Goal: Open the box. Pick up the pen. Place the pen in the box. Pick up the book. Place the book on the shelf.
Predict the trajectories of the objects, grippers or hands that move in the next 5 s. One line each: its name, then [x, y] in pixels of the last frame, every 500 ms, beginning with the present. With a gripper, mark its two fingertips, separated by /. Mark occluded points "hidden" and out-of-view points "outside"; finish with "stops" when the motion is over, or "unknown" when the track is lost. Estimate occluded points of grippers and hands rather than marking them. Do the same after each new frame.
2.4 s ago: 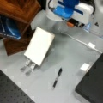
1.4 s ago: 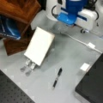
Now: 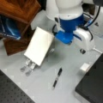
robot gripper: [69, 45]/[83, 52] [70, 50]/[83, 57] [70, 55]/[84, 59] [74, 60]/[87, 61] [77, 64]/[90, 63] [78, 66]/[91, 64] [79, 67]/[92, 65] [80, 68]/[92, 65] [81, 68]/[90, 66] [82, 68]/[89, 67] [82, 67]/[88, 67]

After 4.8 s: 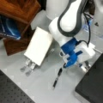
black box lid with white handle: [96, 84] [96, 83] [97, 82] [98, 82] [100, 85] [101, 87] hidden hidden hidden hidden hidden
robot gripper: [82, 68]/[88, 67] [83, 65]/[89, 66] [83, 63]/[89, 64] [87, 64]/[93, 65] [94, 63]/[101, 64] [99, 62]/[101, 63] outside outside outside outside outside

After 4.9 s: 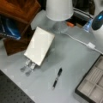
robot gripper: outside outside outside outside [84, 54]/[101, 58] [66, 48]/[82, 53] [56, 48]/[71, 51] [55, 53]/[70, 54] [54, 58]/[68, 56] [55, 64]/[69, 62] [56, 70]/[69, 67]

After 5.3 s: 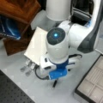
robot gripper: [56, 73]/[69, 70] [55, 76]/[68, 73] [53, 79]/[66, 75] [52, 80]/[65, 77] [52, 80]/[65, 77] [54, 79]/[63, 77] [56, 78]/[60, 77] [57, 78]/[59, 77] [57, 77]/[59, 76] [57, 73]/[60, 72] [56, 70]/[62, 68]

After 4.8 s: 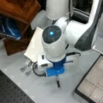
black and silver pen: [57, 79] [57, 79] [57, 79] [57, 79] [57, 79] [57, 79] [57, 79] [57, 79] [57, 79] [58, 76] [58, 72]
robot gripper: [58, 70]/[60, 69] [54, 69]/[65, 67] [53, 73]/[67, 70] [53, 77]/[67, 75] [53, 78]/[66, 76] [52, 79]/[65, 77] [52, 80]/[64, 79] [54, 79]/[62, 78] [56, 79]/[59, 78] [56, 75]/[59, 75] [56, 71]/[59, 71]

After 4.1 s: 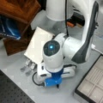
black and silver pen: [57, 79] [58, 75] [58, 71] [58, 66] [59, 59] [68, 59] [77, 60] [89, 66] [101, 72] [101, 78] [101, 80]
robot gripper: [56, 79]/[59, 78] [56, 74]/[59, 74] [56, 70]/[59, 70] [57, 65]/[59, 65] [58, 58]/[61, 58] [67, 57]/[70, 58] [77, 59]/[79, 60] [89, 64]/[92, 66] [101, 70]/[101, 72] [101, 77]/[101, 79] [101, 79]/[101, 80]

